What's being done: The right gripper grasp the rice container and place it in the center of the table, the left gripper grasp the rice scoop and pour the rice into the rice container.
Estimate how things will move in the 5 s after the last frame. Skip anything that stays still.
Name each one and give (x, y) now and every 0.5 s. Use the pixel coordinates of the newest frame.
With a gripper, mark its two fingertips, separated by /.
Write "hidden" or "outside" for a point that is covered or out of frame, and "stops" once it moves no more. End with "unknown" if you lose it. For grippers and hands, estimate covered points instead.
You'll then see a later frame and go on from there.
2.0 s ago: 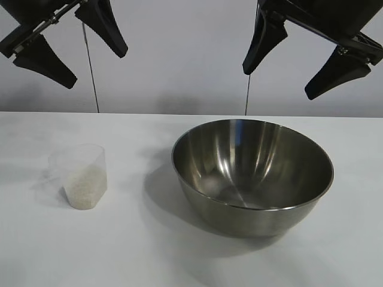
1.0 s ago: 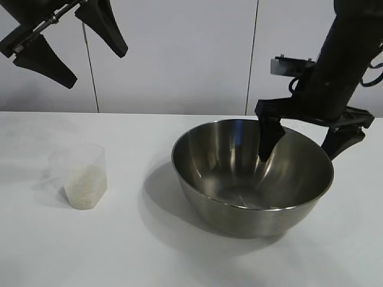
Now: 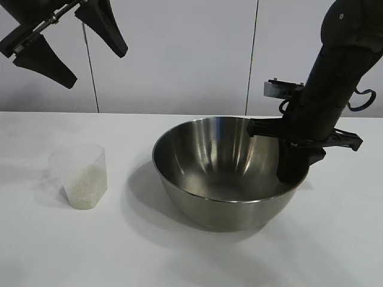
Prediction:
stainless steel bowl: (230, 173) (222, 167) (214, 162) (174, 179) (170, 186) stops
robot's right gripper: (283, 182)/(284, 182) (279, 162)/(280, 163) (271, 160)/(272, 160) (236, 168)/(236, 168) (228, 172)/(234, 173) (225, 83)/(257, 87) outside outside outside stops

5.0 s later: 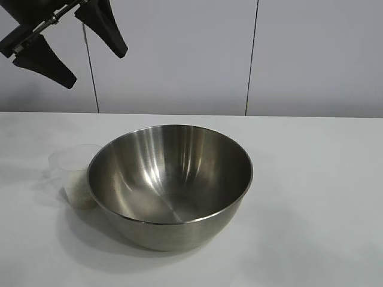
robot's left gripper: (81, 86)/(113, 67) (81, 86)/(113, 67) (84, 74)/(116, 55) outside (11, 39)/(48, 52) outside/(12, 164) (5, 190)/(37, 202) (21, 195)/(51, 206) (37, 173)/(65, 186) (41, 171)/(64, 181) (46, 161)/(67, 169)

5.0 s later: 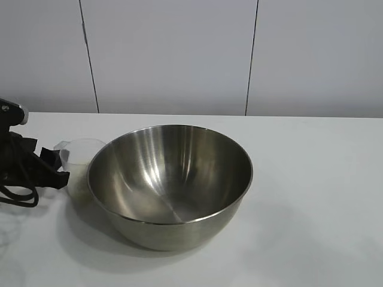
clear plastic rice scoop: (83, 170) (74, 166) (78, 143) (109, 93) (157, 87) (164, 99) (162, 106) (157, 110) (152, 114) (190, 102) (169, 31)
robot's left gripper: (46, 161)/(67, 169) (60, 164)/(60, 165) (66, 134)/(66, 134) (91, 54)/(91, 54) (176, 60)/(176, 61) (180, 63)/(180, 64) (190, 93)/(190, 93) (187, 98)/(187, 99) (188, 99)/(187, 99) (210, 67)/(210, 67) (174, 22)/(174, 22)

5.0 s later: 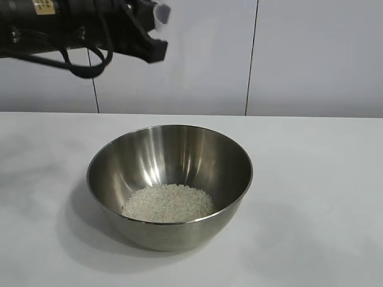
clear plastic rice scoop: (167, 25) (66, 76) (58, 146) (59, 177) (56, 182) (61, 186) stops
robot's left gripper: (165, 17)/(165, 18) (43, 69)/(43, 69) (38, 148)/(38, 148) (41, 179)/(42, 179) (40, 179)/(44, 179) (14, 207)/(40, 214) outside/(12, 222) outside/(4, 163) outside outside outside

